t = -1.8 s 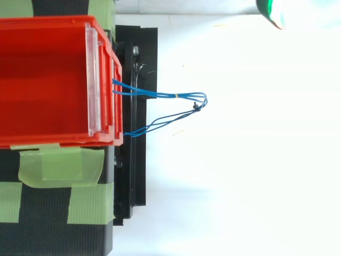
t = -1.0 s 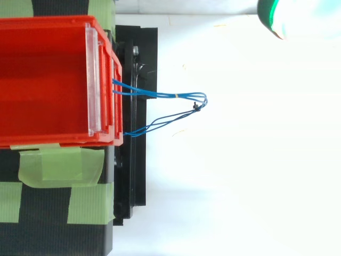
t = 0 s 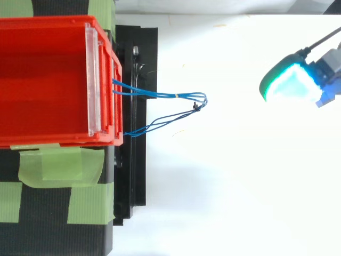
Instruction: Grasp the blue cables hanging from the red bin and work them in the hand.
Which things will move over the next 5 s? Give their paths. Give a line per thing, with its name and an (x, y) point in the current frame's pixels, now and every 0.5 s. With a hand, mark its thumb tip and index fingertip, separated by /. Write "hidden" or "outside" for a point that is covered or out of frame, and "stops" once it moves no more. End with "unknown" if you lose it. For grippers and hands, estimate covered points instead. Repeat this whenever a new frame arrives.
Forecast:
blue cable bundle: (163, 105) (163, 105) (163, 105) (163, 105) (161, 105) (158, 103) (155, 99) (152, 89) (164, 105) (160, 94) (162, 100)
robot hand: (340, 149)/(268, 104) (340, 126)/(271, 83) (340, 111)/(262, 73) (332, 113)/(233, 77) (308, 118)/(206, 81) (272, 121)/(188, 88) (248, 116)/(175, 88) (243, 98)/(172, 75) (248, 74)/(179, 57) (243, 75)/(175, 46) (232, 89)/(166, 60)

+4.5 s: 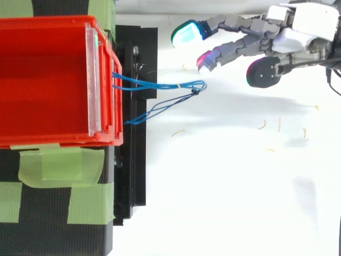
blue cable bundle: (160, 94) (162, 100) (164, 105) (166, 109) (185, 115) (184, 99) (181, 90) (179, 81) (180, 88) (180, 74) (180, 63)
robot hand: (243, 75)/(175, 46) (232, 89)/(166, 60) (220, 102)/(158, 73) (210, 110)/(150, 85) (210, 116)/(146, 93) (222, 134)/(160, 121) (215, 119)/(153, 106) (209, 105)/(147, 91) (208, 124)/(172, 125) (209, 102)/(171, 108) (201, 80)/(164, 90)

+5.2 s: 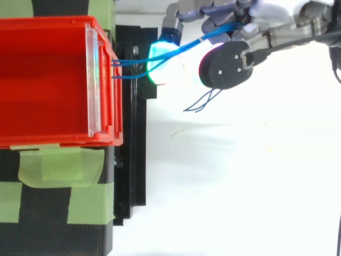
blue cable bundle: (180, 60) (180, 55) (181, 52) (183, 41) (182, 40) (179, 41) (179, 42) (179, 42) (180, 40) (180, 37) (179, 33)
robot hand: (195, 71)/(160, 83) (186, 66)/(159, 80) (190, 62)/(167, 77) (192, 24)/(173, 44) (186, 23)/(169, 39) (178, 32)/(163, 43) (175, 39)/(164, 49) (176, 44)/(170, 55) (176, 45)/(173, 56) (177, 39)/(173, 49) (176, 31)/(172, 41)

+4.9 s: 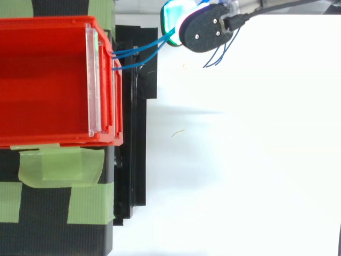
blue cable bundle: (180, 35) (178, 29) (170, 25) (183, 39) (192, 48) (197, 58) (197, 83) (195, 105) (194, 105) (194, 103) (193, 101)
robot hand: (177, 34)/(173, 44) (169, 20)/(169, 30) (162, 13)/(163, 19) (183, 41)/(180, 41) (199, 57)/(195, 54) (206, 70)/(202, 68) (204, 101)/(201, 95) (198, 129)/(195, 119) (194, 127)/(191, 119) (193, 124)/(188, 119) (193, 122)/(186, 118)

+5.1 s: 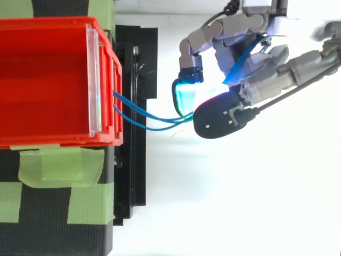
blue cable bundle: (193, 101) (192, 90) (193, 84) (190, 51) (190, 40) (189, 35) (187, 26) (185, 24) stops
robot hand: (193, 121)/(186, 117) (198, 119)/(181, 115) (209, 130)/(181, 114) (204, 82)/(187, 73) (202, 66)/(194, 56) (200, 54)/(197, 43) (196, 37)/(196, 26) (188, 23)/(190, 16) (187, 20)/(189, 16) (185, 25)/(192, 24) (185, 27)/(192, 26)

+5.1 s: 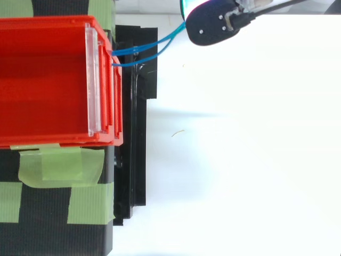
blue cable bundle: (184, 25) (184, 23) (184, 21) (185, 19) stops
robot hand: (185, 27)/(192, 26) (184, 26)/(191, 24) (184, 23)/(191, 20) (184, 21)/(192, 16) (182, 18)/(192, 14) (182, 17)/(190, 14) (182, 13)/(188, 15) (186, 17)/(191, 18) stops

